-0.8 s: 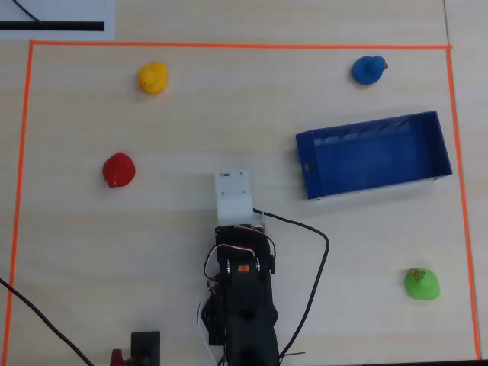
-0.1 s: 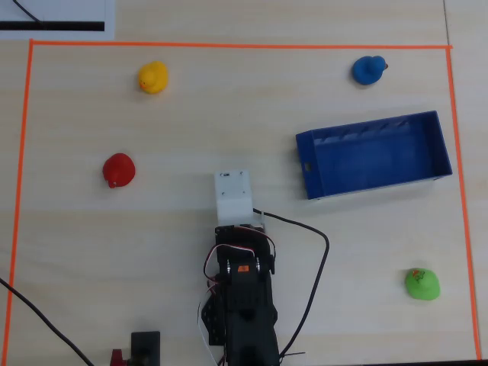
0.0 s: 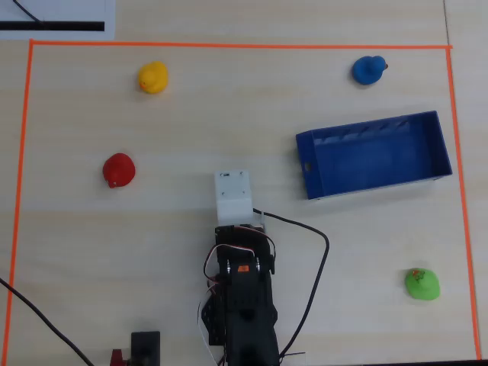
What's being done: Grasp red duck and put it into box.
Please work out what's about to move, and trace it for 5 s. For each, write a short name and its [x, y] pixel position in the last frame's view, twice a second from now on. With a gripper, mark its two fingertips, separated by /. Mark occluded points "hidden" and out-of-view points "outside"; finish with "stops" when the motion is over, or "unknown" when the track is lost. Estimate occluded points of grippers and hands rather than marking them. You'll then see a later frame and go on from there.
gripper: [239, 228]/[237, 228] [239, 228]/[237, 228] [239, 228]/[237, 228] [239, 228]/[237, 228] [227, 216]/[221, 217] [126, 184]/[107, 195] [119, 179]/[99, 188] [126, 172]/[105, 182] [126, 165]/[105, 174] [127, 169]/[120, 172] [163, 117]/[156, 118]

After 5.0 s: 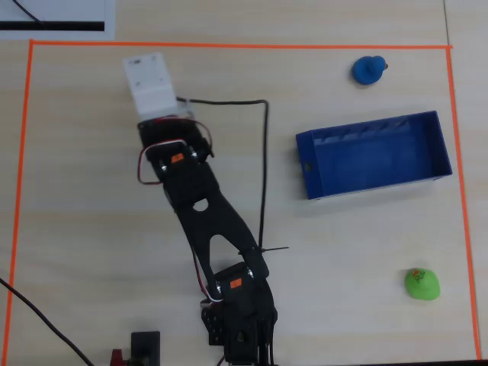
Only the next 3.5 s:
gripper: [163, 117]/[156, 118] [368, 127]/[362, 122] [381, 170]/[377, 165] [375, 146]/[370, 141] [379, 146]/[367, 135] [277, 162]/[277, 162] [242, 224]/[242, 224] [241, 229]/[241, 229]

